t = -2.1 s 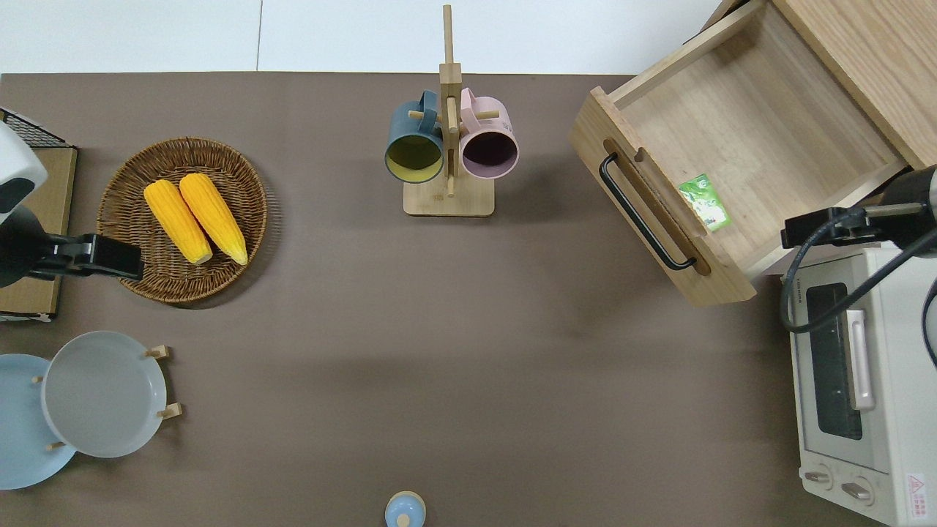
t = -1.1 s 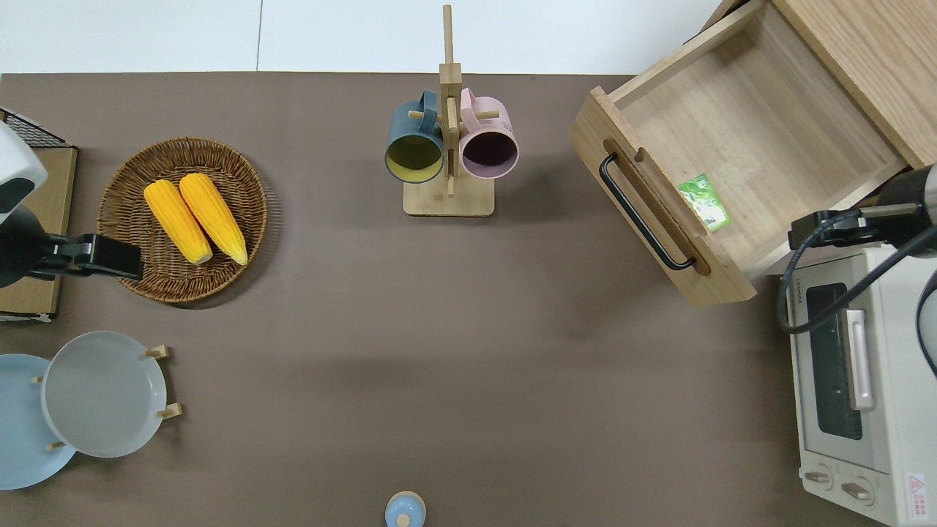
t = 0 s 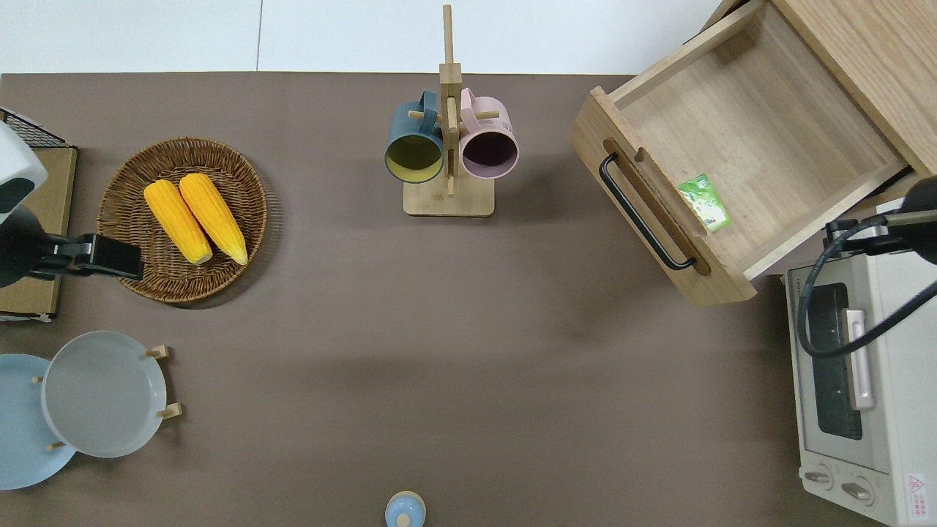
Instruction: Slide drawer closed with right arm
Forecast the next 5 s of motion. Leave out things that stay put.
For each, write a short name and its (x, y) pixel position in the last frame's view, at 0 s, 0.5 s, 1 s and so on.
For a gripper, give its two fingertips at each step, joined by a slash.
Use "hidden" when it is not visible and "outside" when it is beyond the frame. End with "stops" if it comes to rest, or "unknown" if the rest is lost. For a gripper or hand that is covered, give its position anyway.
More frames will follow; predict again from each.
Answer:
wooden drawer with black handle: (747, 149) (747, 149) (747, 149) (747, 149) (747, 149) (747, 149) (747, 149) (747, 149) (750, 147) (765, 137) (801, 114)
right gripper: (840, 230)/(840, 246) (815, 238)/(815, 254) (736, 256)/(736, 272) (665, 267)/(662, 283) (618, 267)/(618, 283) (604, 257)/(611, 272) (608, 239)/(616, 252) (625, 221)/(634, 234) (644, 206)/(653, 220) (664, 193)/(673, 206) (700, 170)/(708, 183)

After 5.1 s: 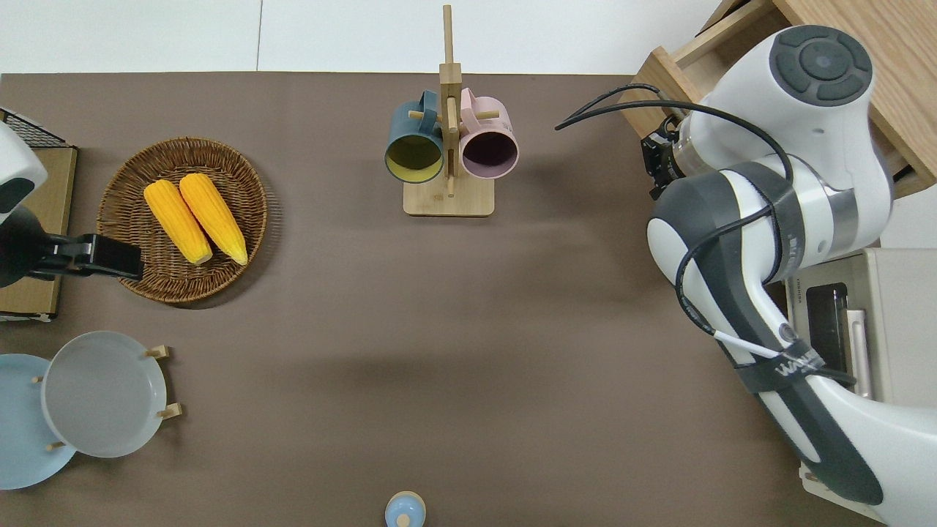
wooden drawer with black handle: (805, 111) (832, 93) (854, 78) (874, 65) (889, 55) (896, 50) stops
right gripper: (704, 167)/(713, 180) (731, 148)/(740, 162) (753, 134)/(762, 147) (773, 120)/(782, 133) (788, 110)/(797, 123) (790, 110)/(799, 123) (771, 123)/(780, 136) (735, 147)/(744, 160) (707, 183)/(714, 198) (718, 211)/(722, 227) (752, 224)/(754, 242)

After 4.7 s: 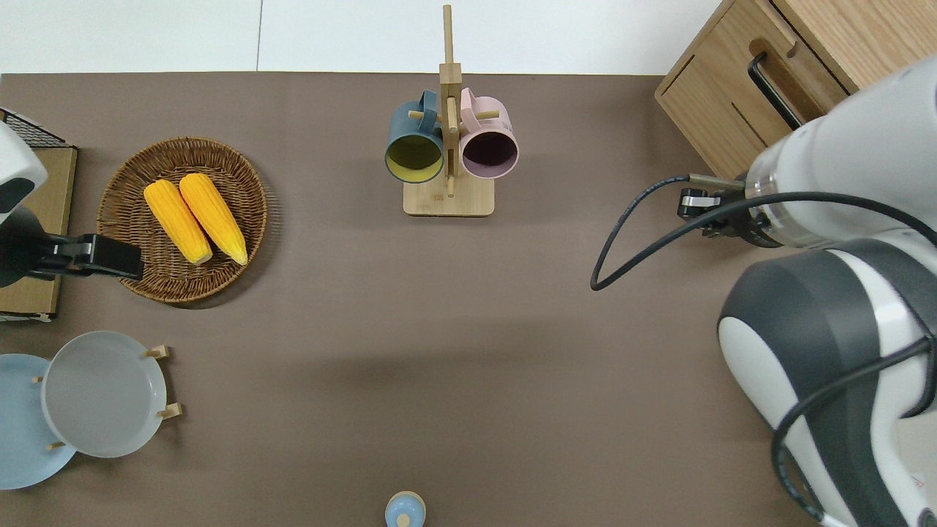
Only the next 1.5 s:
right gripper: (728, 218)/(731, 234) (761, 227)/(763, 244) (763, 224)/(763, 243) (747, 225)/(747, 245)

